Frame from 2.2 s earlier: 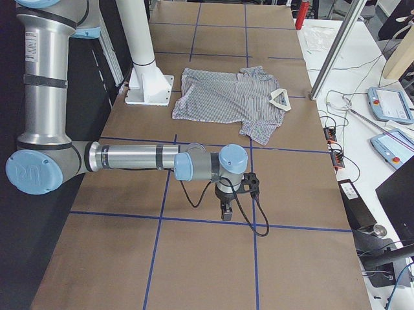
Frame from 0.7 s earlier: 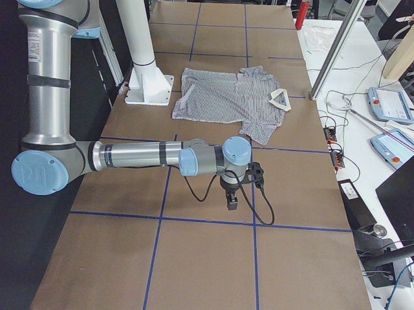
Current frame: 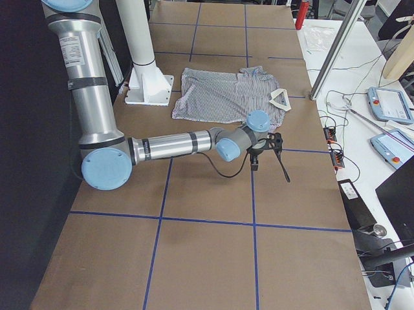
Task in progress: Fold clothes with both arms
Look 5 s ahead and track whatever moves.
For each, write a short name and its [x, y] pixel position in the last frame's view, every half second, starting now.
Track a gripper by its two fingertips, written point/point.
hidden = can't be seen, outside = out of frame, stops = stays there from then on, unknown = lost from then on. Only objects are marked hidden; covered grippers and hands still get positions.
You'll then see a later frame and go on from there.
robot's right gripper: [256, 145]/[256, 163] [268, 126]/[265, 140] [270, 130]/[267, 141] [269, 134]/[266, 144] [268, 136]/[265, 145] [266, 141]/[265, 145] [266, 141]/[266, 142] [263, 125]/[263, 126] [262, 107]/[262, 107] [268, 107]/[268, 107] [272, 99]/[269, 106]

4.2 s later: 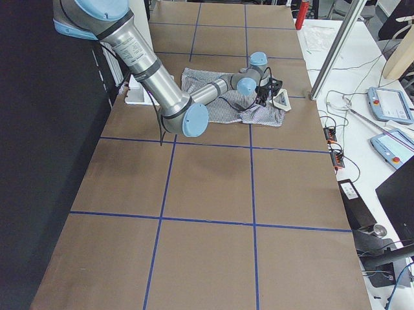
robot's left gripper: outside outside outside [256, 20]/[257, 25] [261, 46]/[262, 51] [263, 62]/[264, 67] [262, 66]/[263, 70] stops
robot's right gripper: [265, 106]/[265, 106] [270, 107]/[269, 108] [271, 95]/[266, 104] [260, 88]/[253, 101] [249, 91]/[242, 105] [247, 94]/[240, 107] stops

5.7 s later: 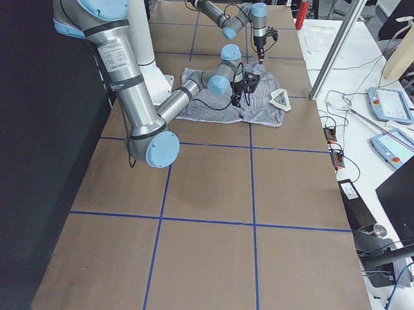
robot's left gripper: [261, 65]/[261, 65] [264, 73]/[265, 73] [266, 79]/[266, 80] [265, 82]/[265, 83] [262, 76]/[264, 80] [244, 62]/[245, 65] [239, 59]/[240, 61] stops
robot's right gripper: [246, 93]/[239, 107] [246, 93]/[239, 106] [246, 93]/[239, 107] [246, 94]/[239, 107] [244, 93]/[237, 106] [221, 93]/[212, 105] [190, 101]/[180, 110] [178, 109]/[168, 117] [177, 112]/[168, 119] [176, 115]/[169, 119] [174, 116]/[171, 119]

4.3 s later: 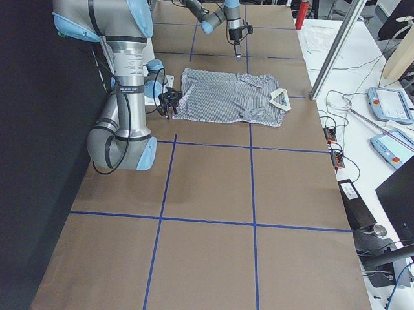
robot's left gripper: [239, 60]/[239, 62] [239, 60]/[239, 62] [239, 60]/[240, 62] [239, 58]/[239, 61] [218, 60]/[219, 62] [198, 64]/[200, 68] [191, 66]/[192, 70] [188, 67]/[189, 71] [188, 68]/[188, 71] [188, 69]/[188, 69] [182, 64]/[182, 64]

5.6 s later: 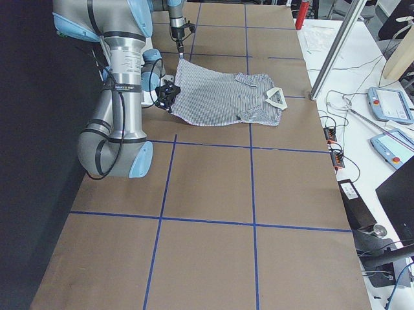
striped polo shirt: [225, 97] [235, 98] [245, 98] [248, 98] [251, 98] stops
robot's left gripper: [183, 59]/[183, 59] [212, 56]/[212, 56] [236, 58]/[237, 58] [253, 65]/[253, 65] [263, 59]/[263, 59] [265, 55]/[265, 55] [266, 58]/[266, 58] [269, 63]/[269, 63] [269, 66]/[269, 66] [268, 64]/[270, 66] [265, 59]/[267, 61]
robot's right gripper: [171, 113]/[171, 113] [195, 105]/[195, 105] [230, 105]/[230, 105] [257, 111]/[257, 111] [270, 113]/[270, 113] [273, 111]/[273, 111] [273, 114]/[273, 114] [274, 116]/[274, 116] [273, 119]/[273, 119] [274, 116]/[272, 118] [266, 112]/[261, 118]

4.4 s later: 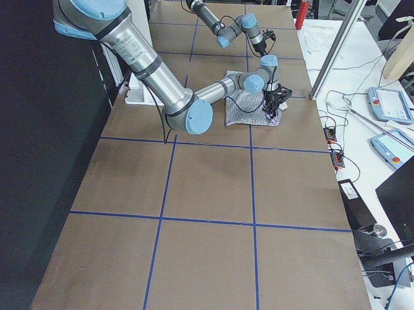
striped polo shirt: [254, 98] [254, 98] [254, 98] [254, 98] [254, 98] [254, 98] [254, 98] [240, 102] [220, 107] [206, 110] [206, 110]
robot's left gripper: [268, 64]/[270, 66] [265, 59]/[267, 61] [263, 58]/[264, 60] [260, 59]/[262, 62] [259, 59]/[261, 62] [259, 59]/[261, 62] [259, 59]/[261, 61] [257, 60]/[258, 62] [244, 62]/[246, 64] [228, 68]/[230, 69] [213, 71]/[215, 74]
robot's right gripper: [273, 117]/[272, 118] [269, 112]/[263, 118] [241, 116]/[232, 124] [234, 118]/[225, 125] [235, 119]/[227, 126] [233, 121]/[226, 127] [229, 122]/[229, 123] [213, 118]/[212, 119] [178, 111]/[178, 111] [164, 110]/[161, 113] [180, 100]/[169, 110]

